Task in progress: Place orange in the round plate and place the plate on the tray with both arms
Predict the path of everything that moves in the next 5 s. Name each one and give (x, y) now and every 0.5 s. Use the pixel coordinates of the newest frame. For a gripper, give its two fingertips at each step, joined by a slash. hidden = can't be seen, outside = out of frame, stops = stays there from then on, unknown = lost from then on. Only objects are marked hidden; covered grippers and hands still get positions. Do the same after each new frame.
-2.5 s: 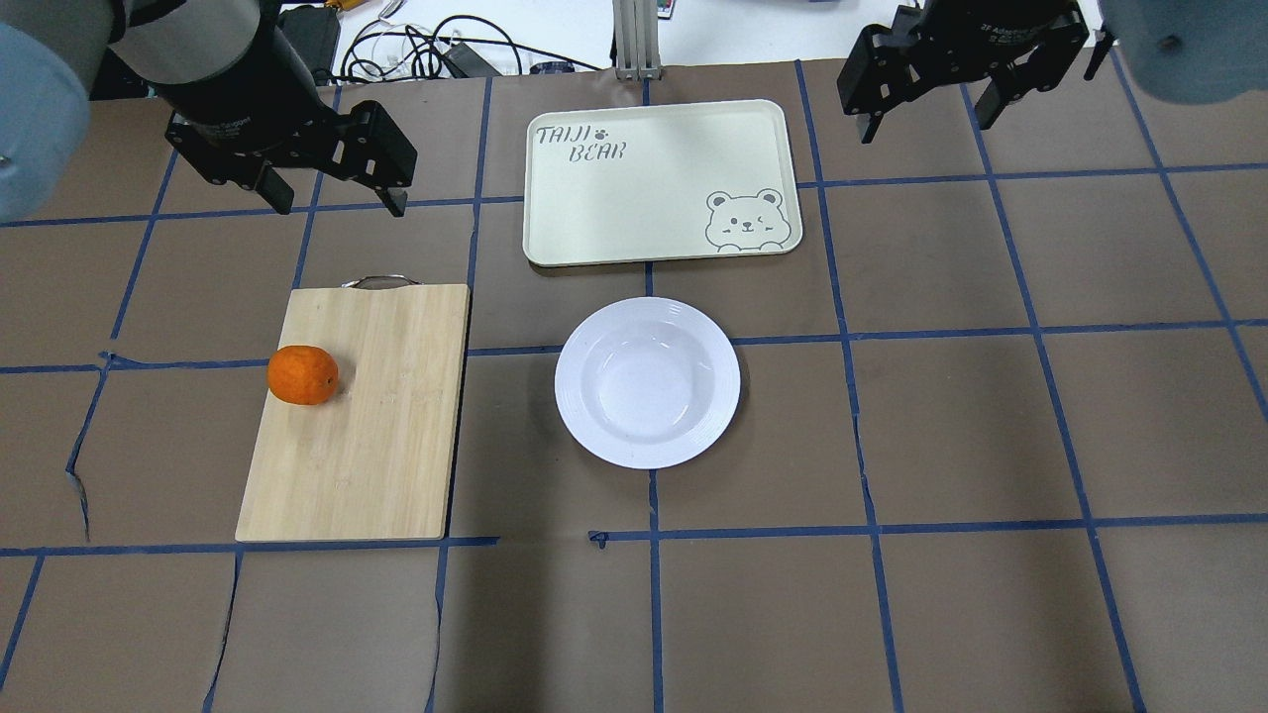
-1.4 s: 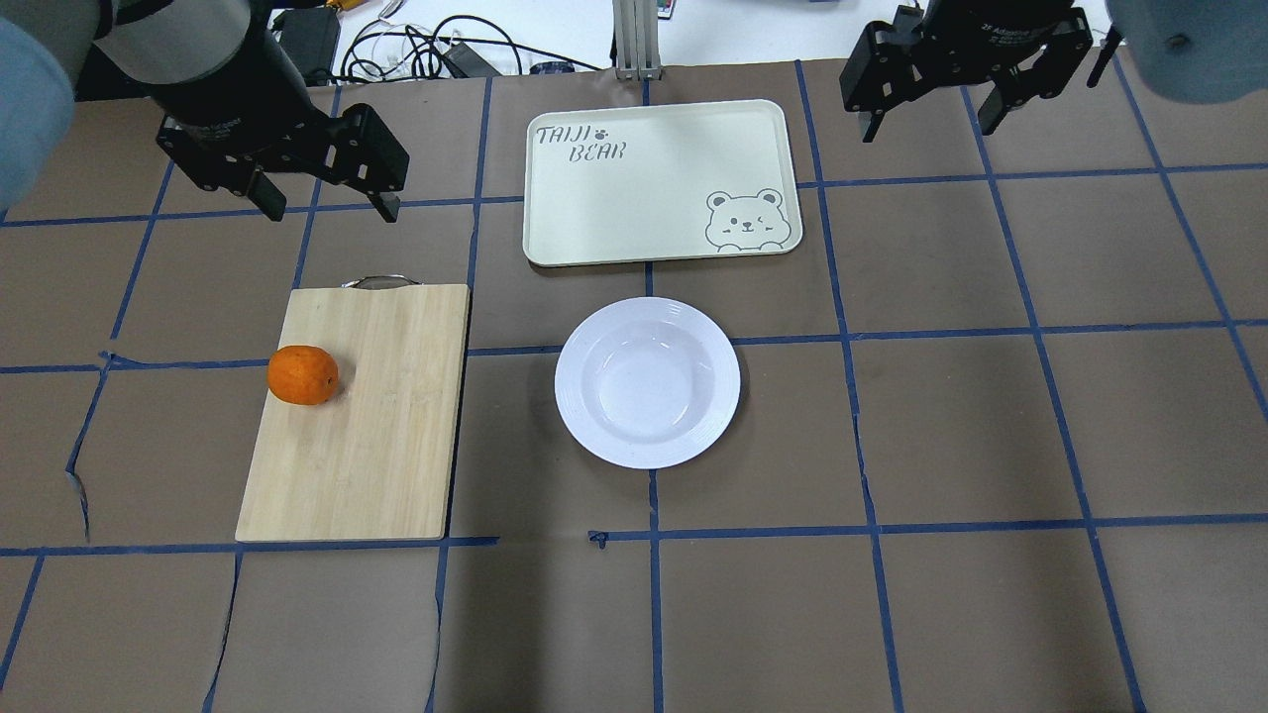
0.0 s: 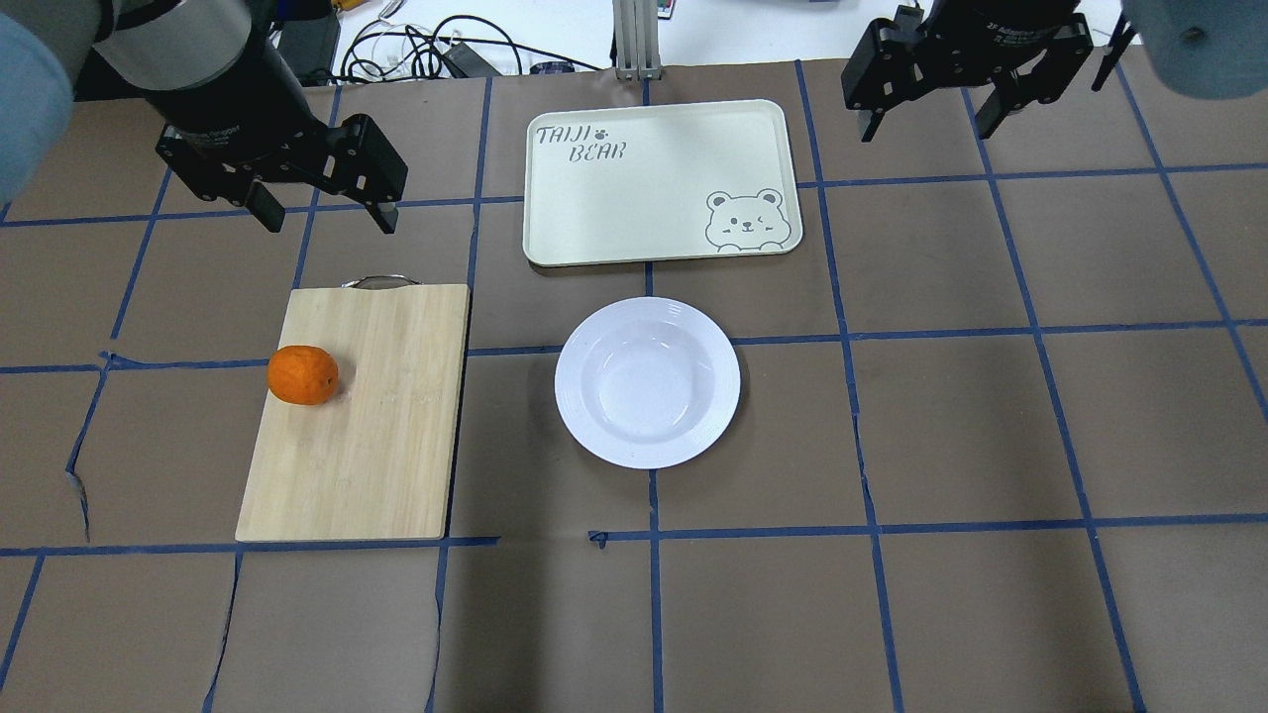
orange: (303, 374) (303, 374) (303, 374) (303, 374) (304, 373) (369, 361) (527, 360) (629, 387) (641, 394) (644, 406) (644, 406)
robot's left gripper: (285, 224)/(388, 224) (294, 265)/(385, 266) (278, 328)/(354, 337) (271, 358)/(338, 376) (283, 365)/(334, 380) (335, 340)/(389, 341) (505, 361)/(560, 349) (608, 395)/(660, 374) (601, 378)/(664, 353) (518, 310)/(601, 289) (440, 252)/(542, 239)
robot's right gripper: (867, 133)/(974, 131) (868, 134)/(975, 132) (868, 134)/(975, 132) (867, 136)/(975, 133) (866, 143)/(972, 141) (866, 144)/(972, 143) (866, 145)/(972, 143) (865, 144)/(972, 142) (865, 145)/(972, 143) (852, 144)/(956, 146) (801, 183)/(888, 200)

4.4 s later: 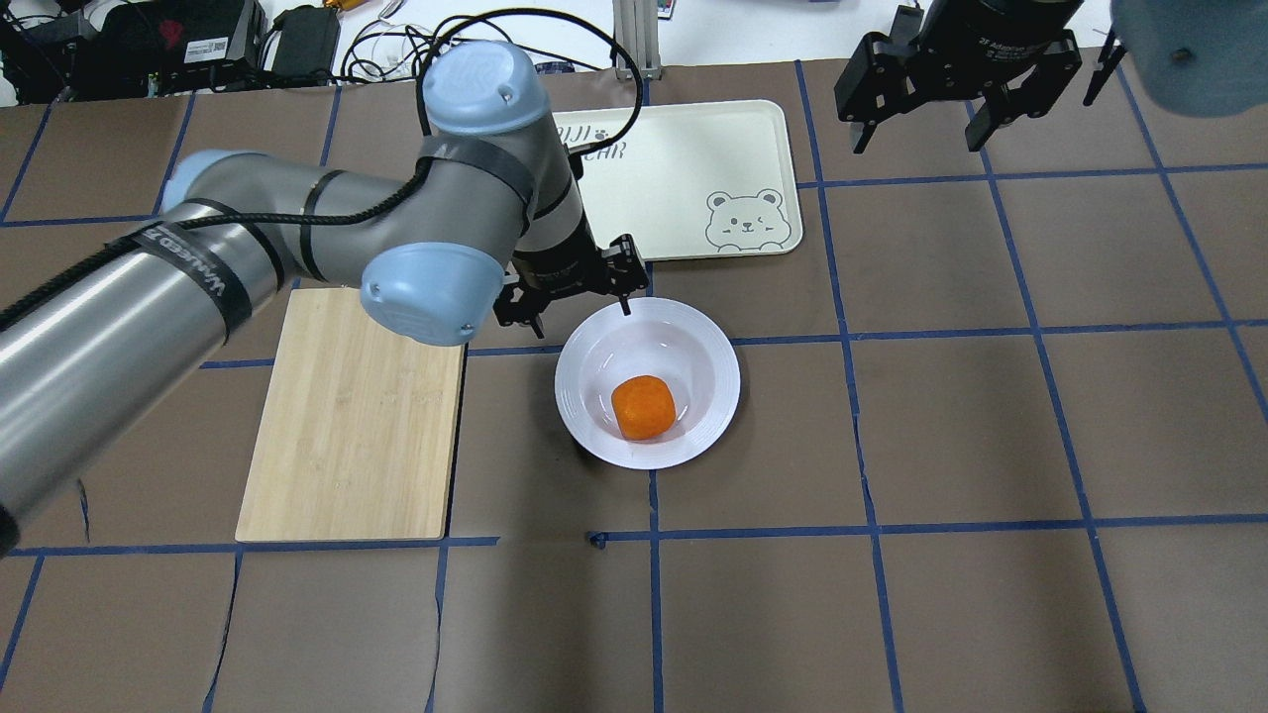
robot's left gripper: (545, 328)/(623, 306) (454, 270)/(552, 251) (364, 189)/(465, 188) (310, 174)/(413, 177) stops
robot's right gripper: (859, 144)/(964, 143) (816, 166)/(908, 181) (765, 256)/(836, 273) (725, 316)/(784, 332) (701, 333)/(754, 353) (689, 340)/(739, 360) (688, 347)/(736, 368) (680, 362)/(729, 383) (677, 371)/(719, 389) (685, 378)/(705, 386) (692, 380)/(698, 382)

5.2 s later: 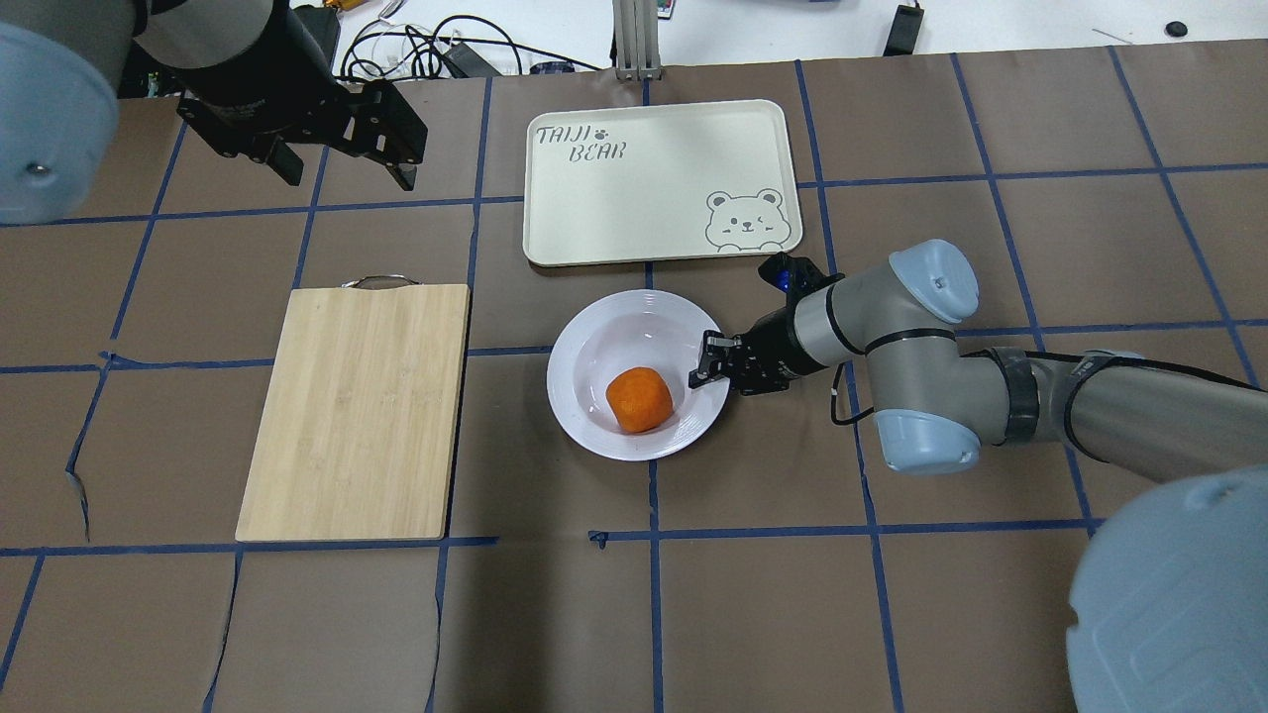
orange: (640, 398) (636, 382) (632, 349) (631, 240) (630, 185) (633, 165) (647, 164) (656, 164) stops
white round plate: (638, 374) (638, 366) (636, 335) (635, 220) (633, 164) (637, 145) (653, 146) (661, 150) stops
robot's right gripper: (692, 378)/(697, 381) (692, 377)/(697, 381) (691, 334)/(697, 338) (688, 227)/(693, 231) (684, 173)/(689, 177) (689, 157)/(693, 161) (702, 159)/(707, 163) (712, 153)/(727, 166) (753, 119)/(804, 154) (812, 111)/(886, 136) (828, 125)/(926, 130)

